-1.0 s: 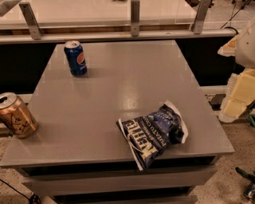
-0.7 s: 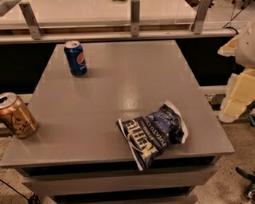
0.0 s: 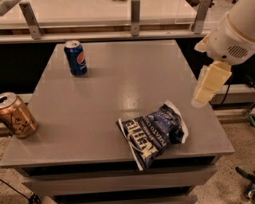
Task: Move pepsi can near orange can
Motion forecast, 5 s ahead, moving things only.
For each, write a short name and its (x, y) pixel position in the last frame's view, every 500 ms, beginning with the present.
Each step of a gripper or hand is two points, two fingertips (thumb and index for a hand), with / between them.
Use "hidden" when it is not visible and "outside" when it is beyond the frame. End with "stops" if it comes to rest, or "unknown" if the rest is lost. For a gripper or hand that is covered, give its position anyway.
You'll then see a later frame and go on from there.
robot gripper: (197, 104)/(195, 48) (160, 94)/(160, 46) (147, 90)/(148, 45) (126, 78)/(127, 35) (105, 65)/(105, 23) (90, 55)/(90, 14) (90, 55)/(92, 16) (81, 60)/(91, 25) (74, 63)/(86, 30) (71, 60)/(83, 33) (70, 58)/(76, 43)

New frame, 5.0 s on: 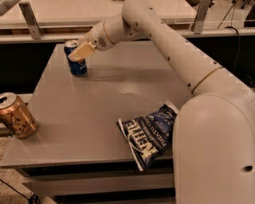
blue pepsi can: (76, 58) (76, 55) (76, 52) (76, 50) (76, 54) (67, 61) (56, 75) (49, 93) (46, 103) (45, 104) (44, 106)
robot gripper: (70, 58)/(76, 43) (71, 55)/(77, 40) (72, 53)/(78, 38) (71, 50)/(77, 35) (71, 54)/(77, 38) (64, 63)/(68, 43) (53, 78)/(56, 55) (46, 96)/(46, 73) (43, 107)/(42, 83) (42, 108)/(40, 83) (41, 109)/(40, 84)
human hand on the left: outside outside outside (234, 16)/(230, 18) (231, 21)/(227, 23) (221, 26)/(216, 27) (223, 28)/(218, 29) (224, 27)/(219, 28) outside outside outside
human hand on the right: outside outside outside (239, 21)/(240, 22) (223, 27)/(219, 27) (230, 26)/(226, 27) (230, 22)/(226, 25) (214, 18)/(213, 22) (216, 23)/(215, 26) (217, 11)/(218, 14) outside

